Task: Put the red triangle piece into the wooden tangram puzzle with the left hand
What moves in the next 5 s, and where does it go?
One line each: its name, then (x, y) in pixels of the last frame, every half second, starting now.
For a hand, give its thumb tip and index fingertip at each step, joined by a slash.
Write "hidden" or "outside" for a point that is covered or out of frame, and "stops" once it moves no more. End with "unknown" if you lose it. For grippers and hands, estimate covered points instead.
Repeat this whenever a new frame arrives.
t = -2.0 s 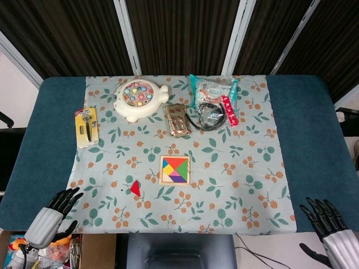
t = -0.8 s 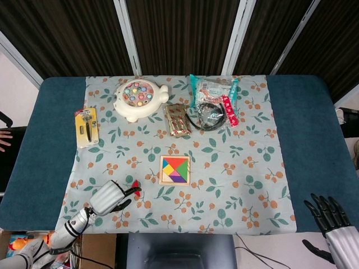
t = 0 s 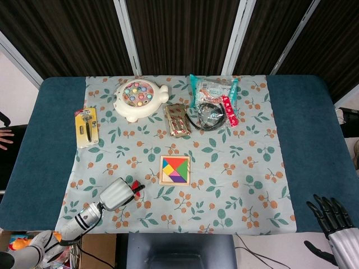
red triangle piece: (135, 188) (135, 188) (135, 188) (135, 189) (141, 186) (152, 185) (160, 180) (166, 174) (171, 176) stops
left robot hand: (134, 196)/(145, 187) (134, 196)/(144, 187) (135, 195)/(143, 188) (135, 194)/(142, 188) (140, 192)/(145, 184) (151, 191)/(157, 182) (160, 186)/(165, 176) (167, 181)/(170, 171) (171, 183)/(174, 172) stops
human hand: (11, 131)/(15, 134) outside (17, 114)/(21, 123) (15, 114)/(19, 123) (21, 116)/(25, 125) (17, 116)/(22, 125) (21, 116)/(25, 125) (18, 116)/(22, 124) stops

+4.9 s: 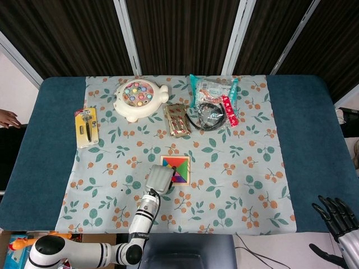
red triangle piece: (171, 175) (169, 177) (168, 178) (167, 178) (166, 179) stops
left robot hand: (172, 182)/(174, 172) (169, 183)/(172, 173) (168, 183)/(172, 171) (168, 183)/(172, 170) (167, 184)/(171, 172) (166, 184)/(170, 172) (166, 185)/(170, 172) (164, 186)/(168, 173) (166, 186)/(171, 174) (162, 185)/(166, 172) (160, 185)/(164, 172)

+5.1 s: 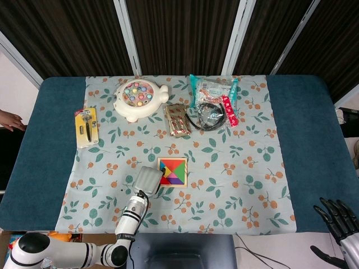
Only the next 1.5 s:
left robot hand: (160, 185)/(164, 172) (163, 186)/(167, 174) (153, 193)/(160, 176) (135, 203)/(146, 180)
human hand: (22, 119)/(26, 128) (12, 119)/(16, 128) (18, 120)/(21, 130) (21, 122)/(24, 131)

